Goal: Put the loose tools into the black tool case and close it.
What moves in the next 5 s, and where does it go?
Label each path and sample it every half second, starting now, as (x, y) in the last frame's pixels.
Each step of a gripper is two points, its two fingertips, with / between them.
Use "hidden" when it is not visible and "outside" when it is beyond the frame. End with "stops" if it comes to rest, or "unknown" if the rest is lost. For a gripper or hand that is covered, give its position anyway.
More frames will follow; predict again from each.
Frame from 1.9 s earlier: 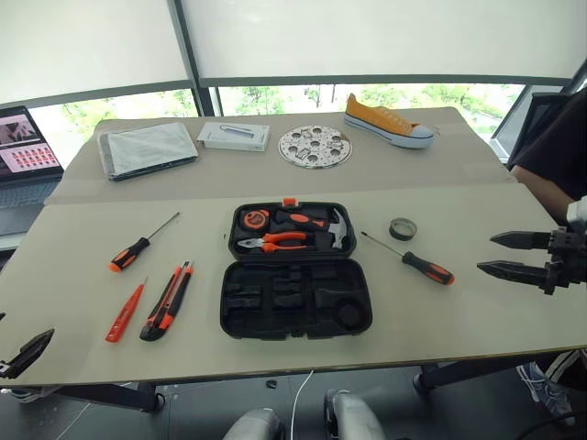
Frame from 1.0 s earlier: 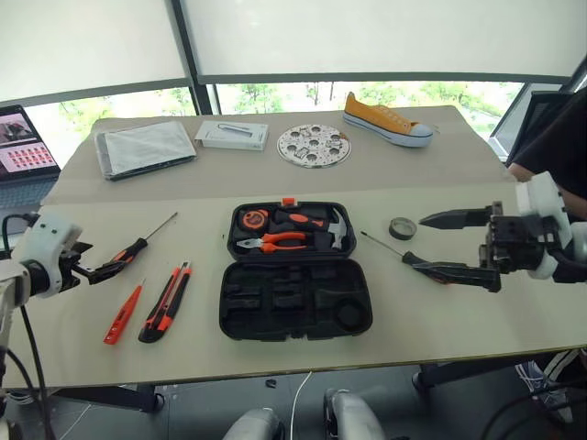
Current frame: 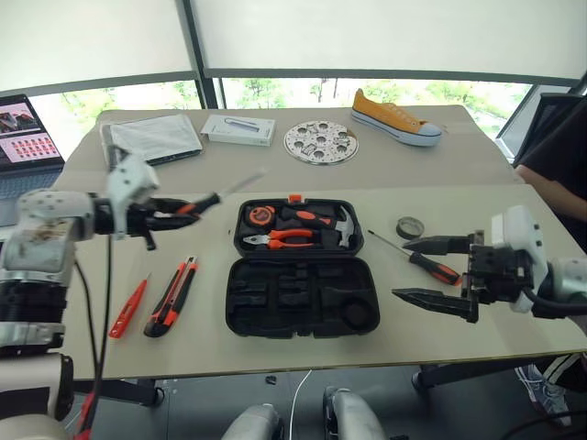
orange and black flathead screwdriver: (213, 199) (271, 245) (285, 261) (286, 265) (287, 267) (289, 269) (286, 270) (285, 270) (281, 270) stops
orange and black Phillips screwdriver: (421, 260) (418, 259) (419, 259) (421, 259) (422, 260) (423, 261) (418, 260) (416, 260) (423, 235) (308, 281) (315, 278)
left gripper: (194, 204)/(199, 217) (250, 240)/(252, 255) (265, 256)/(266, 268) (269, 259)/(271, 272) (279, 262)/(280, 272) (292, 266)/(290, 270) (282, 231)/(287, 268) (278, 242)/(277, 289) (244, 267)/(238, 315) (238, 272)/(235, 319) (239, 268)/(237, 315)
right gripper: (402, 246)/(392, 291) (415, 259)/(399, 302) (422, 253)/(403, 296) (422, 251)/(401, 293) (417, 252)/(397, 292) (413, 253)/(393, 292) (460, 259)/(433, 285) (442, 263)/(427, 278) (447, 244)/(433, 255) (332, 269)/(334, 290) (332, 266)/(333, 287)

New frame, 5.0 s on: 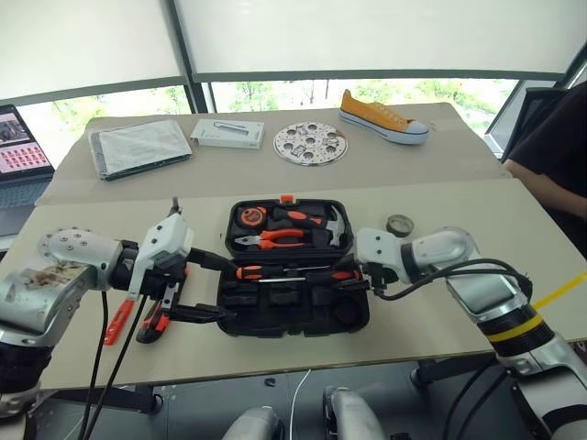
red voltage tester pen: (122, 314) (121, 314) (121, 316) (119, 317) (127, 311) (124, 316) (123, 306) (179, 299) (248, 293) (263, 291) (263, 291)
left gripper: (239, 268)/(237, 315) (241, 264)/(239, 311) (238, 263)/(239, 308) (183, 278)/(217, 311) (85, 318)/(126, 335) (93, 318)/(124, 328) (111, 308)/(126, 314) (169, 297)/(176, 305) (238, 286)/(240, 298) (255, 271)/(253, 303) (254, 270)/(254, 289)
right gripper: (332, 266)/(333, 287) (313, 270)/(314, 281) (304, 275)/(304, 282) (302, 255)/(301, 276) (315, 243)/(318, 287) (313, 241)/(317, 292) (324, 245)/(326, 295) (339, 251)/(335, 300) (355, 257)/(344, 304) stops

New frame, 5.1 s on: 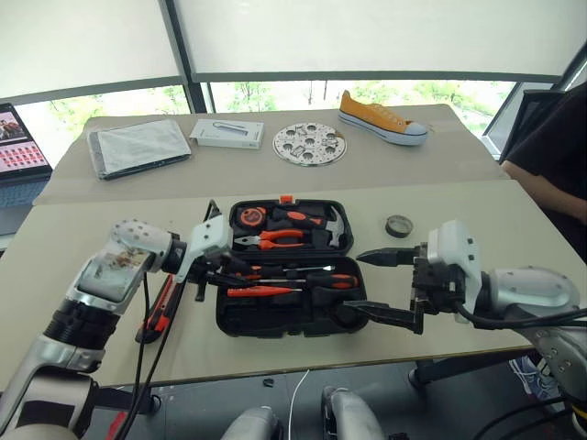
orange and black utility knife: (163, 303) (163, 303) (162, 304) (163, 304) (165, 302) (198, 285) (230, 267) (264, 302) (272, 317) stops
left gripper: (254, 270)/(254, 285) (256, 284)/(256, 289) (259, 285)/(258, 290) (187, 279)/(209, 298) (112, 319)/(154, 334) (162, 291)/(185, 312) (213, 264)/(217, 290) (249, 292)/(246, 318) (262, 295)/(257, 334) (262, 304)/(258, 322) (264, 317)/(261, 324)
right gripper: (356, 258)/(343, 303) (354, 253)/(342, 298) (353, 250)/(341, 293) (333, 249)/(330, 294) (310, 247)/(316, 294) (325, 256)/(328, 304) (341, 264)/(340, 314) (352, 264)/(345, 314) stops

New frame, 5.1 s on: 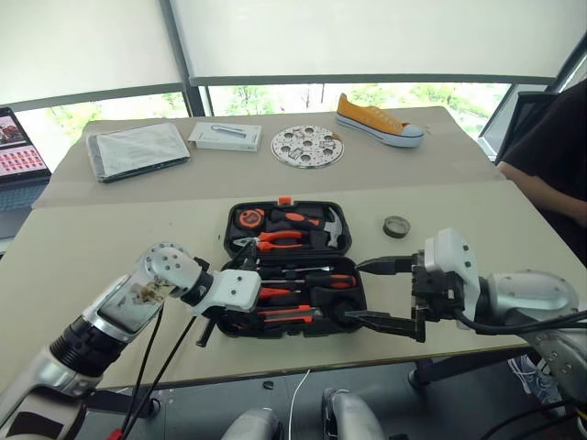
orange and black flathead screwdriver: (278, 272) (277, 272) (273, 272) (269, 272) (269, 272) (272, 272) (273, 271) (274, 271) (277, 277) (278, 286) (276, 292)
orange and black Phillips screwdriver: (309, 281) (309, 280) (305, 280) (302, 280) (302, 280) (305, 279) (305, 279) (307, 280) (310, 286) (311, 296) (311, 303)
red voltage tester pen: (262, 292) (262, 293) (258, 294) (253, 294) (253, 294) (256, 293) (257, 292) (258, 292) (261, 300) (261, 310) (259, 316)
orange and black utility knife: (275, 316) (275, 317) (271, 318) (266, 318) (266, 318) (269, 316) (270, 316) (271, 316) (274, 325) (275, 335) (272, 342)
black tape roll: (396, 226) (395, 226) (391, 224) (385, 221) (384, 211) (348, 287) (341, 307) (341, 309) (347, 317) (349, 328) (349, 337)
black tool case: (290, 270) (289, 271) (285, 271) (281, 271) (281, 270) (284, 270) (285, 269) (285, 269) (289, 276) (291, 285) (290, 292)
left gripper: (264, 319)/(261, 325) (263, 287)/(260, 307) (256, 241)/(254, 283) (260, 239)/(260, 281) (265, 247)/(262, 291) (270, 271)/(262, 323) (264, 273)/(257, 322) (232, 274)/(229, 296) (215, 287)/(214, 292) (201, 276)/(207, 284) (194, 252)/(205, 261)
right gripper: (355, 267)/(345, 314) (377, 253)/(362, 290) (404, 227)/(383, 253) (383, 221)/(371, 237) (378, 212)/(373, 219) (344, 290)/(339, 303) (342, 294)/(338, 316) (359, 274)/(358, 288) (366, 276)/(367, 281) (381, 265)/(375, 278) (392, 242)/(381, 261)

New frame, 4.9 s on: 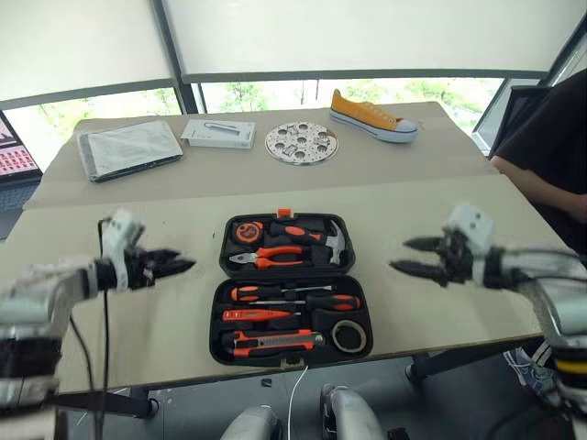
orange and black flathead screwdriver: (276, 291) (275, 292) (277, 292) (278, 267) (278, 250) hidden hidden hidden hidden hidden hidden
orange and black Phillips screwdriver: (311, 302) (310, 303) (312, 302) (310, 274) (307, 255) hidden hidden hidden hidden hidden hidden
red voltage tester pen: (260, 315) (259, 317) (260, 315) (263, 286) (261, 261) hidden hidden hidden hidden hidden hidden
orange and black utility knife: (272, 342) (271, 345) (273, 342) (275, 309) (271, 273) hidden hidden hidden hidden hidden hidden
black tape roll: (349, 336) (349, 337) (349, 336) (347, 301) (344, 268) hidden hidden hidden hidden hidden hidden
black tool case: (290, 291) (289, 292) (291, 291) (291, 260) (291, 254) (291, 280) (294, 280) (297, 278) stops
left gripper: (181, 253)/(196, 263) (248, 248)/(240, 254) (227, 242)/(227, 248) (223, 227)/(223, 233) (209, 242)/(213, 250) (179, 281)/(187, 292) (232, 242)/(231, 246) (262, 258)/(260, 264) (295, 278)/(292, 283) (297, 277)/(294, 283) (300, 275)/(298, 280)
right gripper: (403, 243)/(389, 264) (349, 240)/(349, 247) (349, 236)/(349, 243) (355, 219)/(355, 225) (371, 241)/(365, 251) (393, 295)/(388, 318) (354, 317)/(354, 322) (358, 314)/(358, 318) (349, 309)/(349, 312) (338, 312)/(338, 315) (338, 297)/(339, 302)

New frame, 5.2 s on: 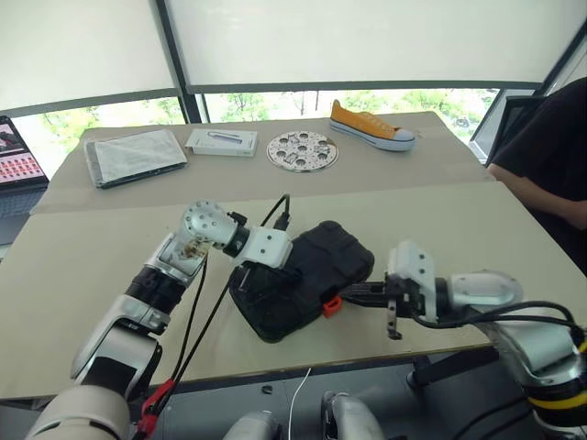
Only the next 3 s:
black tool case: (301, 280) (300, 281) (300, 281) (298, 279) (295, 278) (287, 277) (280, 278)
left gripper: (302, 274)/(299, 280) (302, 274)/(299, 280) (303, 274)/(300, 280) (303, 274)/(300, 279) (301, 273)/(298, 278) (285, 266)/(282, 280) (240, 260)/(242, 295)
right gripper: (338, 291)/(339, 296) (340, 311)/(340, 314) (330, 312)/(330, 316) (336, 302)/(336, 306) (338, 294)/(339, 297) (349, 288)/(348, 300) (402, 264)/(396, 298)

